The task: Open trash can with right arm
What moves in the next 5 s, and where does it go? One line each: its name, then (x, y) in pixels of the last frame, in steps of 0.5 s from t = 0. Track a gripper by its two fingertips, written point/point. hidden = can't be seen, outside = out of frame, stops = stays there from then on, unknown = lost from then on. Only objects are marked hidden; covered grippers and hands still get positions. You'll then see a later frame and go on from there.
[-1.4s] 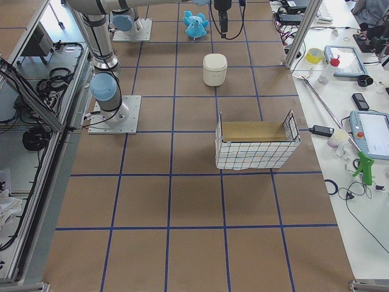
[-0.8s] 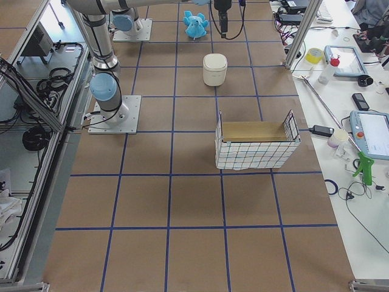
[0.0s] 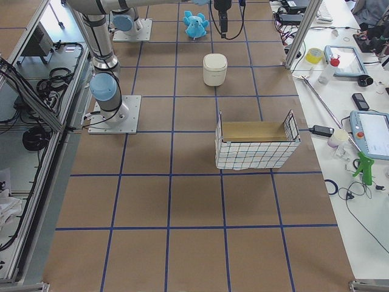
black robot gripper: (224, 38)/(224, 36) (223, 38)/(223, 37) (223, 38)/(223, 37) (217, 48)/(217, 47) (216, 57)/(216, 56) (216, 65)/(216, 63) (217, 66)/(217, 65) (217, 67)/(217, 66) (219, 62)/(219, 61) (223, 52)/(223, 51) (227, 44)/(227, 43)

